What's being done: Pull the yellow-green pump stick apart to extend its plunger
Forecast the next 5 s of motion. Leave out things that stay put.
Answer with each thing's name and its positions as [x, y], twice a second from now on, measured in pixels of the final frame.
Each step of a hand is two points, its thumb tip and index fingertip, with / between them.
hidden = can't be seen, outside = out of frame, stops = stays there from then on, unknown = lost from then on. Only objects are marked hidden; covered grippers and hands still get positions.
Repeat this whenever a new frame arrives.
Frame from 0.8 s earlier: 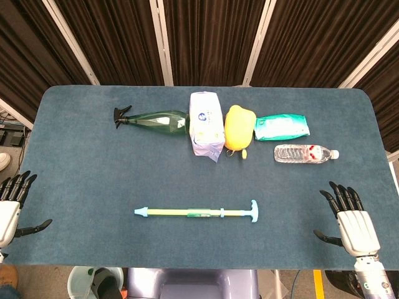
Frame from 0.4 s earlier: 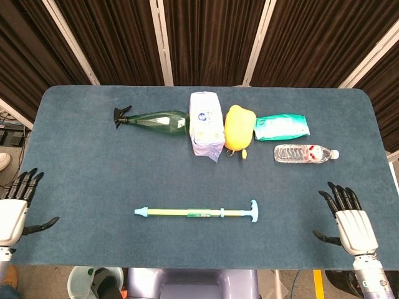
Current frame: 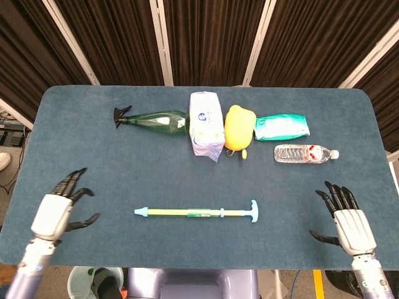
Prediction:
left robot hand: [99, 214]/[94, 195] [143, 214]/[142, 197] [156, 216]/[157, 201] [161, 219]/[162, 206] [161, 219]/[159, 208] [161, 218]/[159, 208] [164, 219]/[163, 209] [166, 218]/[165, 209] [166, 219]/[165, 209] [165, 217]/[164, 208] [162, 217]/[161, 207]
right robot hand: [310, 231]/[315, 191] [315, 229]/[322, 190] [318, 228]/[326, 189] [320, 227]/[328, 188] [316, 230]/[321, 198] [282, 227]/[283, 202] [257, 219]/[257, 196] [245, 220]/[245, 198] [239, 219]/[239, 200] [246, 217]/[247, 201] [256, 212]/[257, 199]

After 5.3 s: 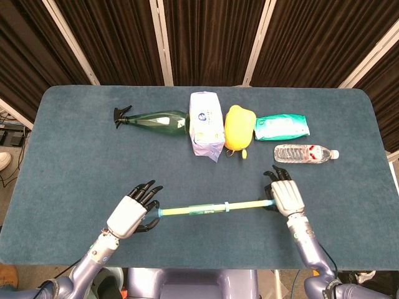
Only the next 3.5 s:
yellow-green pump stick: [204, 209] [208, 205] [208, 201] [208, 199] [208, 196] [209, 193] [207, 186] [207, 186]
left robot hand: [159, 218]/[158, 207] [149, 219]/[148, 208] [137, 219]/[136, 208] [131, 220]/[130, 209] [128, 217]/[128, 197] [126, 207]/[126, 171] [103, 200]/[97, 158] [67, 211]/[54, 166]
right robot hand: [263, 207]/[266, 194] [279, 197]/[282, 185] [291, 192]/[294, 179] [298, 189]/[300, 176] [298, 186]/[300, 170] [296, 187]/[298, 160] [304, 201]/[311, 161] [333, 227]/[346, 184]

